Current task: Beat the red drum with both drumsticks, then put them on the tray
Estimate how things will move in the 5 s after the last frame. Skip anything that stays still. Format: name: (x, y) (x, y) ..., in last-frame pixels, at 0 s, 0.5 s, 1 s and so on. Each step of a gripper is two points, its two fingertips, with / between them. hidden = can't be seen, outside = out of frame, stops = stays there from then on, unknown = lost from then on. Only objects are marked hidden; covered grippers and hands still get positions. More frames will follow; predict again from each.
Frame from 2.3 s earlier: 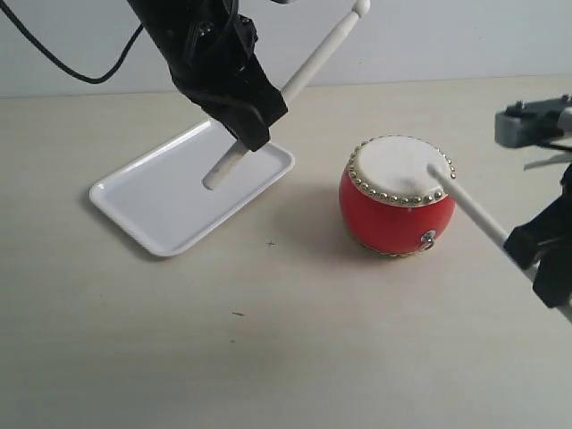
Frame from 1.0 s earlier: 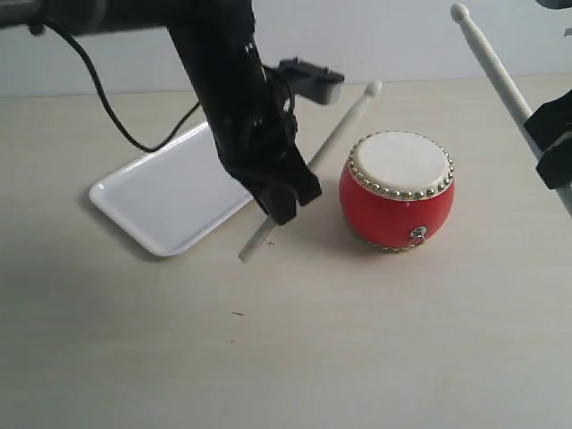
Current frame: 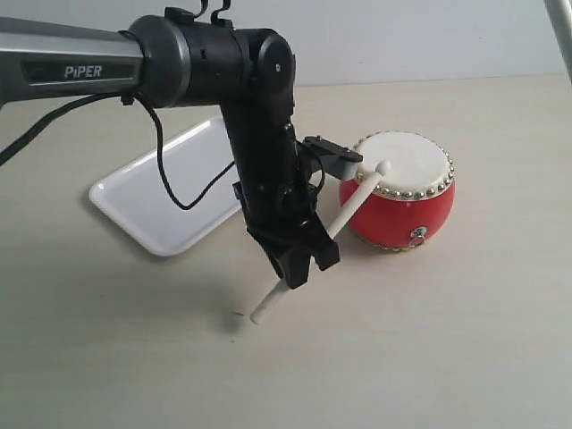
white wooden drumstick: (319, 242) (323, 176) (327, 129) (324, 177) (285, 203) (207, 124) (181, 125) (154, 125) (138, 129) (144, 141) (150, 152)
white wooden drumstick: (566, 43) (529, 161) (501, 225) (517, 168) (497, 135) (411, 130) (361, 137) (311, 144) (278, 149) stops
robot's left gripper: (291, 279)/(301, 288) (295, 220)/(306, 230) (298, 177)/(310, 187) (295, 247)/(307, 256) (300, 242)/(311, 251) (122, 188)/(135, 193) (84, 223)/(98, 228) (120, 153)/(130, 159) (112, 155)/(121, 162) (128, 174)/(136, 181) (127, 178)/(135, 185)
robot's right gripper: outside (531, 207)/(549, 203) (508, 329)/(524, 325) (540, 217)/(557, 212) (519, 212)/(536, 208) (346, 189)/(361, 192) (258, 167)/(273, 170) (272, 195)/(287, 196) (284, 210)/(299, 209) stops

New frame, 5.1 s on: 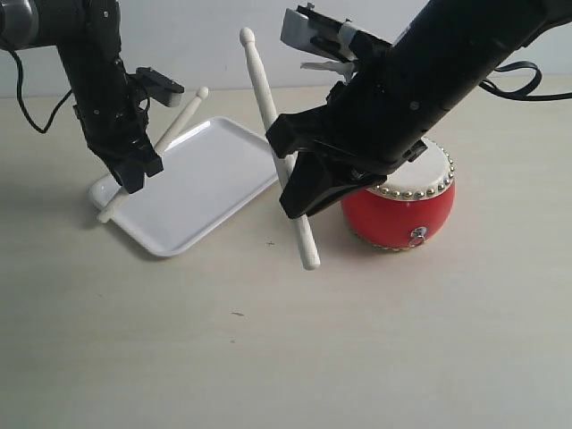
white wooden drumstick: (152, 156) (153, 159) (162, 189) (162, 189) (162, 189) (162, 184) (165, 176) (174, 162) (176, 168) stops
white wooden drumstick: (279, 150) (279, 150) (279, 150) (279, 150) (278, 148) (278, 148) (278, 148) (278, 146) (278, 132) (200, 127) (197, 154)
robot's left gripper: (128, 184)/(136, 191) (128, 186)/(136, 193) (130, 185)/(141, 195) (141, 177)/(160, 194) (147, 188)/(163, 203) (148, 190)/(165, 204) (153, 190)/(161, 196) (162, 171)/(171, 177) (151, 163)/(171, 177) outside outside
robot's right gripper: (285, 210)/(299, 209) (285, 211)/(299, 209) (285, 211)/(299, 209) (285, 212)/(299, 210) (285, 211)/(299, 208) (285, 210)/(298, 208) (285, 210)/(298, 208) (285, 210)/(299, 208) (285, 210)/(299, 208) (176, 150)/(189, 161) (154, 166)/(164, 178)

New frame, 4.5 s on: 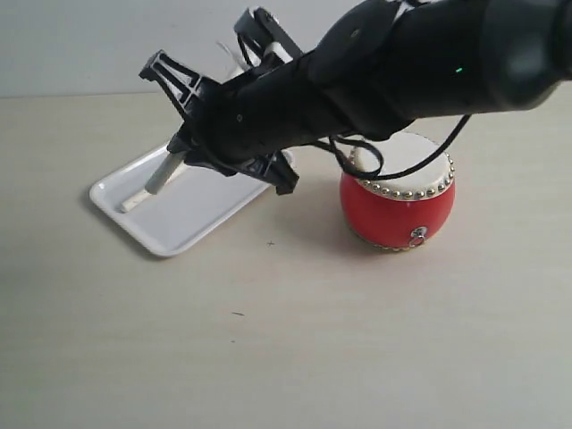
white wooden drumstick: (200, 125) (197, 152) (194, 180) (194, 186) (196, 185) (192, 181) (182, 176) stops
robot's right gripper: (175, 145)/(188, 156) (155, 163)/(164, 175) (163, 196)/(172, 207) (174, 205)/(183, 216) (174, 202)/(187, 216) (169, 166)/(176, 173) (238, 63)/(239, 63) (370, 146)/(370, 145) (386, 221)/(386, 221) stops

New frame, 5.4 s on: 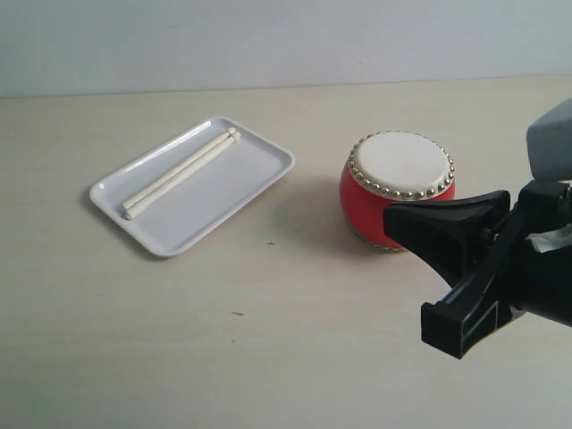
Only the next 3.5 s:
robot's right gripper: (386, 221)/(386, 221) (386, 221)/(386, 221) (386, 221)/(386, 221) (399, 208)/(399, 208) outside outside outside outside

